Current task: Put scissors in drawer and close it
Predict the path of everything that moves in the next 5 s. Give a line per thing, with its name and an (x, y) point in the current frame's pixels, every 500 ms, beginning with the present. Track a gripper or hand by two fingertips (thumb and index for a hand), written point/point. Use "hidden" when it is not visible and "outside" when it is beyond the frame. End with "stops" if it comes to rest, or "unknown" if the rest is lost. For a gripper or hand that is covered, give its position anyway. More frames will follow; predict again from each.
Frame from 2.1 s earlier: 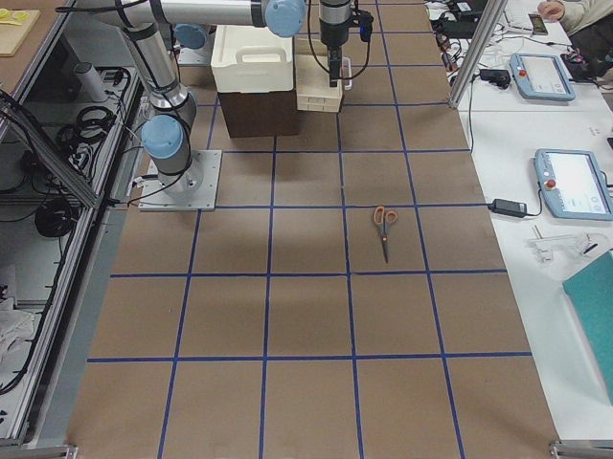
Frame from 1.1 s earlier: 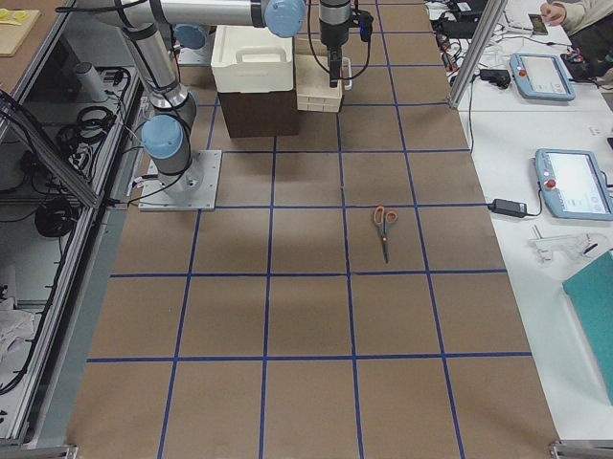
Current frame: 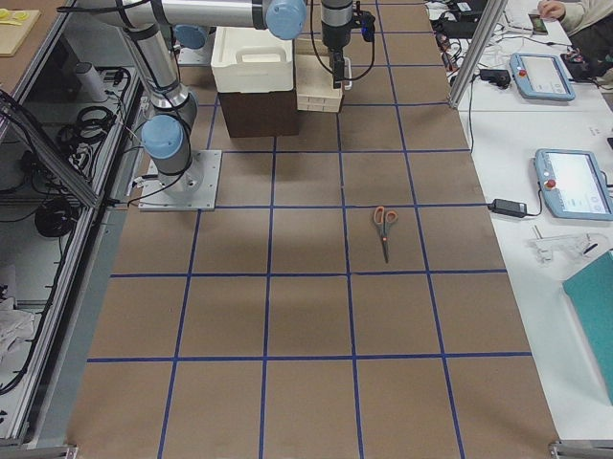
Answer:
human hand: (542, 5)/(538, 11) (542, 5)/(537, 10) (541, 5)/(536, 10) (542, 5)/(537, 10) (542, 5)/(537, 10) (541, 10)/(538, 16) (541, 16)/(539, 24) (539, 16)/(537, 24) (537, 7)/(533, 11) stops
robot's right gripper: (333, 67)/(337, 87) (335, 72)/(342, 92) (340, 99)/(355, 119) (353, 150)/(377, 166) (364, 189)/(393, 196) (366, 209)/(395, 210) (372, 221)/(399, 218) (374, 228)/(401, 224) (373, 231)/(399, 227) (372, 233)/(397, 230) (370, 235)/(395, 232)

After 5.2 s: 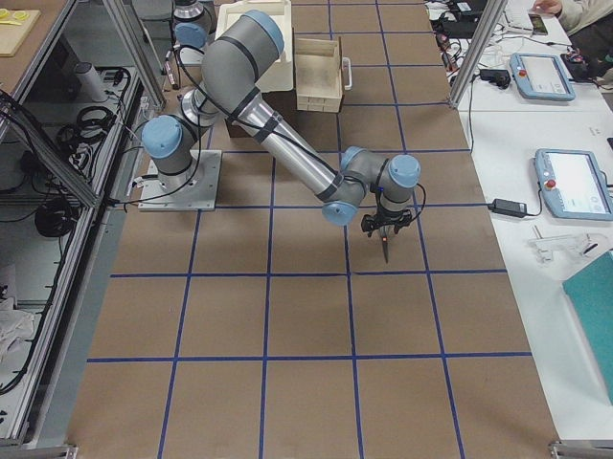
orange-handled scissors: (385, 229) (385, 228) (385, 227) (385, 214) (380, 179) (368, 130) (354, 88) (336, 72) (321, 62) (317, 68) (316, 72)
robot's right gripper: (369, 235)/(394, 232) (373, 237)/(391, 234) (378, 237)/(386, 236) (382, 227)/(391, 226) (377, 186)/(386, 186) (365, 130)/(373, 129) (349, 89)/(357, 88) (328, 67)/(335, 66) (316, 68)/(323, 68) (312, 69)/(319, 69) (309, 65)/(326, 66)

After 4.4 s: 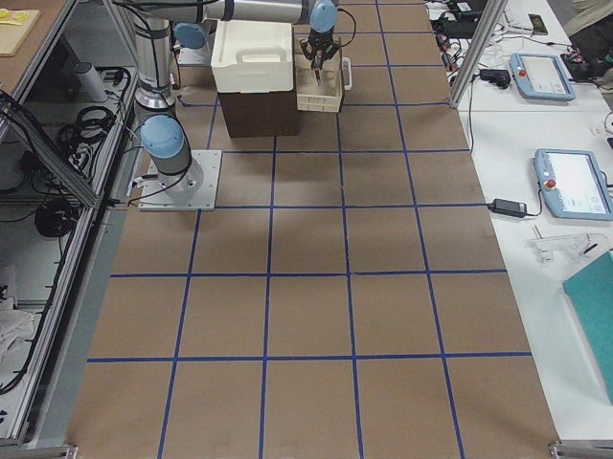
wooden drawer with white handle: (321, 75) (321, 75) (321, 75) (321, 75) (321, 75) (321, 75) (321, 75) (312, 74) (300, 74) (287, 74) (280, 74)
robot's left gripper: outside outside outside outside (353, 8)/(356, 20) (369, 47)/(373, 61) (365, 71)/(367, 86) (349, 73)/(351, 88) (340, 67)/(341, 82) (324, 66)/(323, 81) (309, 65)/(309, 80)
robot's right gripper: (312, 69)/(319, 69) (309, 66)/(323, 67) (313, 55)/(337, 60) (333, 49)/(347, 64) (334, 56)/(337, 74) (328, 60)/(329, 78) (329, 60)/(329, 79) (331, 59)/(331, 78) (332, 60)/(331, 79) (324, 63)/(323, 81) (318, 56)/(316, 74)

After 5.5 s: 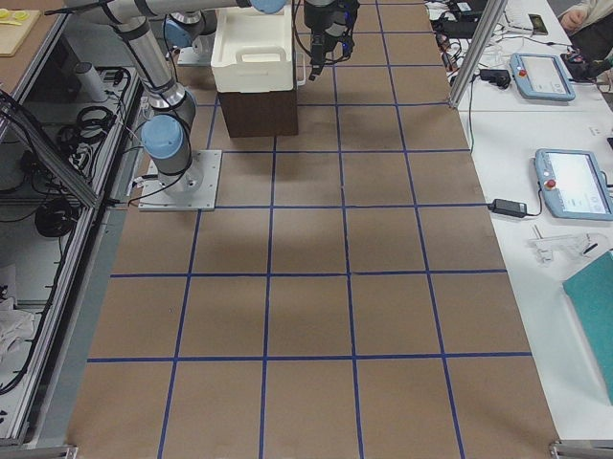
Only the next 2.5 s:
human hand: (563, 17)/(561, 24) (556, 13)/(553, 19) (549, 9)/(545, 15) (543, 6)/(539, 11) stops
robot's left gripper: (313, 64)/(312, 79) (335, 33)/(335, 46) outside/(338, 12) outside/(338, 6) outside/(336, 7) outside

